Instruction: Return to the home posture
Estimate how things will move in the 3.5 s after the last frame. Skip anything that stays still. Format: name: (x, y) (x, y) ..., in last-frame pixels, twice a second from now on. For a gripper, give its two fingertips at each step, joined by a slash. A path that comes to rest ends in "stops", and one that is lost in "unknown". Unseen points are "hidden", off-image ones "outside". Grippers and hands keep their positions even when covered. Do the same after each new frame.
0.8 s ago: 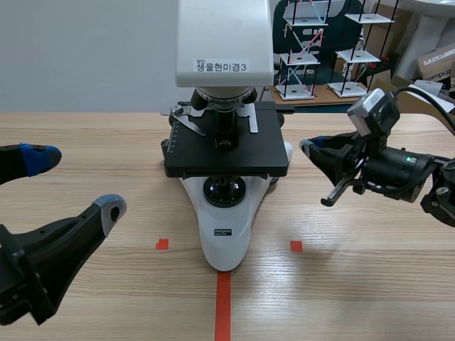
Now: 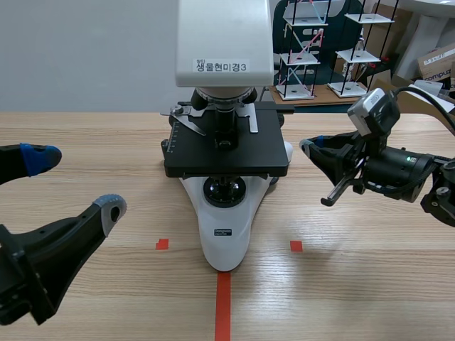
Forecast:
robot's left gripper: (65, 157)/(120, 195) (68, 166)/(121, 206) stops
robot's right gripper: (309, 144)/(309, 144) (331, 191)/(352, 162) (359, 217)/(400, 144) (346, 230)/(387, 150) (346, 229)/(387, 149) (346, 229)/(387, 149) (346, 223)/(388, 143) (346, 223)/(388, 143)

